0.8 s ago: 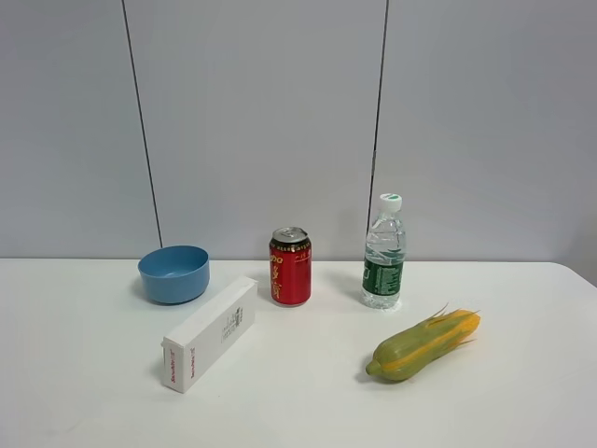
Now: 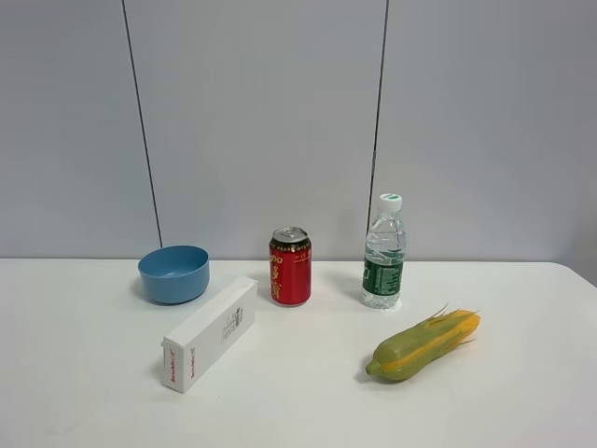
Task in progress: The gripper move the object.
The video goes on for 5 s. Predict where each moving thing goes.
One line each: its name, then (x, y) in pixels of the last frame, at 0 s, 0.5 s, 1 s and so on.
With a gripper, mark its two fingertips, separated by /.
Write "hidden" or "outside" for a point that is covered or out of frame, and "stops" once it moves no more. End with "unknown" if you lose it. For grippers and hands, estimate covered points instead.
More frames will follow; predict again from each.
red drink can: (290, 266) (290, 266) (290, 266) (290, 266) (290, 266) (290, 266) (290, 266) (290, 266) (290, 266) (300, 228) (313, 178)
black robot gripper: outside outside outside (64, 174)/(58, 171) (178, 177)/(171, 173) (306, 201)/(289, 189) (329, 231)/(305, 212) (324, 253)/(302, 235) (319, 274)/(299, 257) (330, 240)/(307, 226) (346, 189)/(319, 178)

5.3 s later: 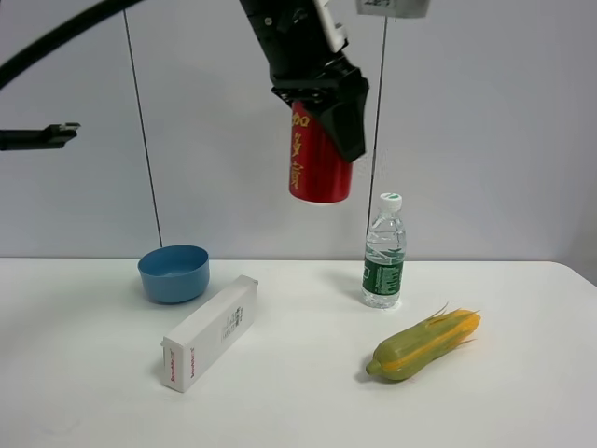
red drink can: (322, 147) (452, 193) (500, 284) (495, 340) (493, 360) stops
black robot gripper: (356, 157)/(326, 147) (498, 207)/(461, 193) (554, 300)/(517, 280) (561, 361)/(521, 334) (553, 377)/(511, 339) (454, 266)/(405, 227) (293, 90)/(238, 58) outside outside outside outside

